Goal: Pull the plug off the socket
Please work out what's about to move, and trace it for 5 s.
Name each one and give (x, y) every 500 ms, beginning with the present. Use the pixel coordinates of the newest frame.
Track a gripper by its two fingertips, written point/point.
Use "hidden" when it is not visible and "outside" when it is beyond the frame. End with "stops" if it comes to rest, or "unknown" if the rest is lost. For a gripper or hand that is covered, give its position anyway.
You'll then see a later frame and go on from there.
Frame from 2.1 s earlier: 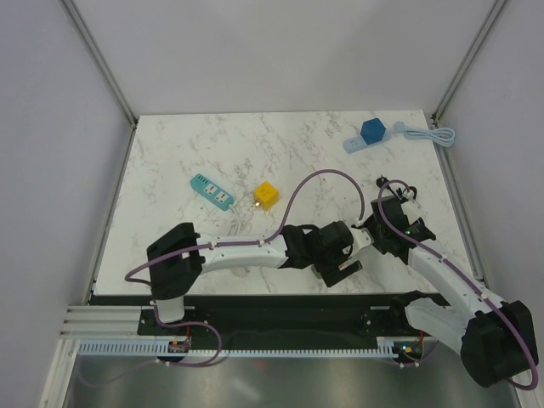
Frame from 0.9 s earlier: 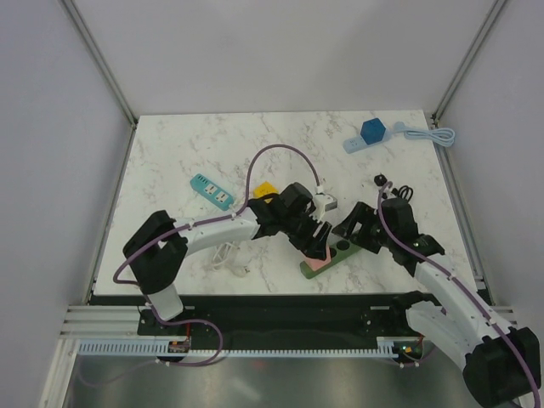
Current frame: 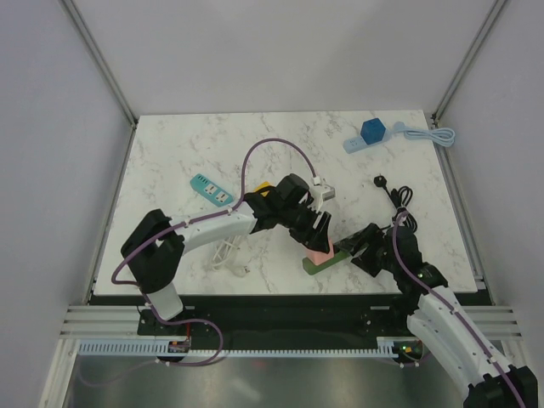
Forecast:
pink cube plug: (320, 252) (323, 253) (326, 252) (325, 245) (324, 244) (321, 245) (317, 244) (319, 243) (319, 241) (310, 210) (291, 217)
green power strip: (342, 250) (346, 248) (349, 245) (349, 236) (347, 233) (345, 233) (343, 233) (343, 231) (345, 236) (360, 254) (360, 249)
robot's left gripper: (317, 241)/(329, 251) (320, 241)/(332, 250) (320, 246)/(333, 253) (317, 237)/(328, 241) (315, 235)/(327, 240) (312, 235)/(322, 242) (307, 234)/(318, 243) (310, 235)/(321, 245) (308, 232)/(319, 240) (303, 202)/(312, 213) (273, 211)/(287, 216)
robot's right gripper: (338, 246)/(351, 260) (335, 242)/(345, 253) (340, 241)/(346, 248) (340, 231)/(347, 238) (339, 228)/(347, 234) (338, 228)/(346, 233) (334, 230)/(341, 235) (335, 228)/(342, 234) (336, 228)/(344, 234) (353, 248)/(361, 253) (351, 245)/(359, 250)

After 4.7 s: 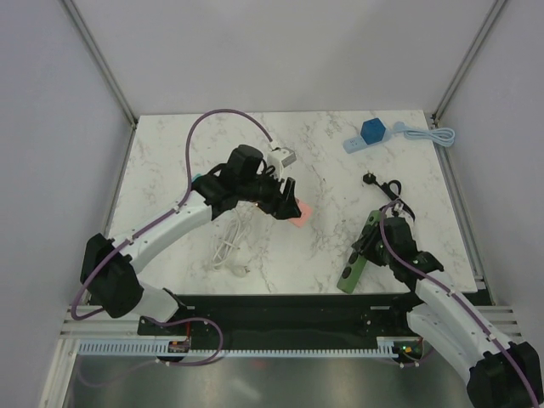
pink cube plug: (298, 212) (283, 222) (276, 224) stops
green power strip: (360, 252) (359, 246) (368, 242) (381, 237) (401, 239) (404, 247) (402, 252) stops
dark blue cube plug: (372, 131) (372, 131) (372, 131) (372, 131) (372, 131) (372, 131) (372, 131) (372, 131) (370, 135) (360, 154) (347, 196)
light blue power strip: (366, 141) (366, 141) (366, 141) (366, 141) (366, 141) (366, 141) (366, 141) (366, 141) (364, 145) (354, 163) (342, 205)
robot's left gripper: (287, 204)/(300, 213) (270, 220)/(284, 223) (268, 217)/(283, 219) (264, 214)/(285, 217) (275, 202)/(292, 206) (276, 210)/(291, 213) (277, 209)/(291, 212) (277, 211)/(291, 214) (276, 211)/(290, 214) (274, 210)/(289, 214) (280, 206)/(298, 214)
robot's right gripper: (353, 246)/(361, 250) (349, 240)/(356, 245) (362, 235)/(369, 242) (372, 229)/(379, 236) (397, 231)/(404, 240) (425, 196)/(446, 220) (411, 132)/(424, 151) (388, 125)/(394, 137) (391, 131)/(391, 131) (382, 156)/(382, 156) (366, 191)/(366, 191)

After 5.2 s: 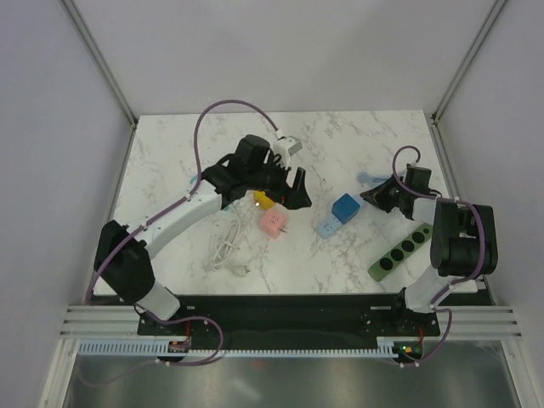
dark blue cube plug: (345, 208) (342, 215) (339, 219) (335, 219) (331, 215) (332, 213) (332, 214) (332, 217) (333, 218) (329, 206) (287, 213)
light blue power strip: (340, 217) (335, 224) (332, 228) (329, 227) (325, 223) (327, 222) (328, 224) (330, 229) (333, 234) (342, 234) (353, 224)
robot's left gripper: (291, 192)/(310, 204) (329, 207)/(346, 228) (332, 205)/(349, 225) (333, 213)/(345, 227) (327, 207)/(340, 219) (329, 205)/(343, 216) (330, 207)/(344, 216) (329, 210)/(343, 217) (324, 215)/(339, 224) (327, 200)/(340, 209) (288, 208)/(303, 215)
robot's right gripper: (363, 196)/(363, 196) (355, 201)/(355, 201) (354, 205)/(354, 205) (348, 203)/(355, 212) (342, 198)/(354, 212) (339, 204)/(347, 217) (336, 206)/(340, 214) (341, 206)/(346, 210) (339, 210)/(343, 214) (347, 213)/(352, 217) (357, 205)/(362, 210)

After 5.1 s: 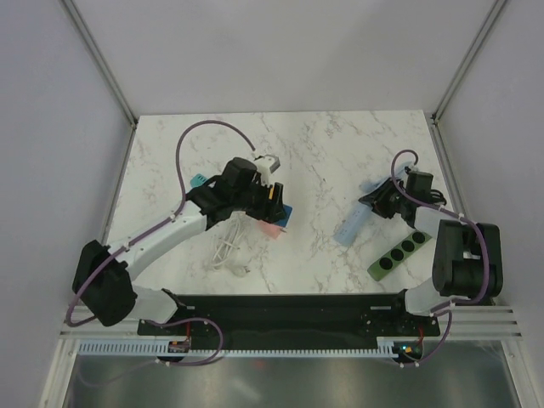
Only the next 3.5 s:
dark blue cube plug: (280, 214) (271, 248) (270, 252) (269, 251) (266, 256) (263, 269) stops
light blue power strip: (354, 222) (356, 212) (353, 194) (350, 171) (341, 162) stops
robot's left gripper: (270, 209)/(286, 216) (258, 252)/(273, 257) (263, 249)/(278, 253) (259, 245)/(278, 250) (255, 223)/(278, 229) (245, 223)/(269, 229) (251, 241)/(271, 246) (248, 253)/(258, 258)
robot's right gripper: (361, 200)/(366, 205) (364, 192)/(368, 197) (363, 173)/(366, 178) (359, 154)/(361, 159) (351, 139)/(363, 156) (371, 150)/(391, 164) (331, 192)/(356, 198) (325, 230)/(344, 235)

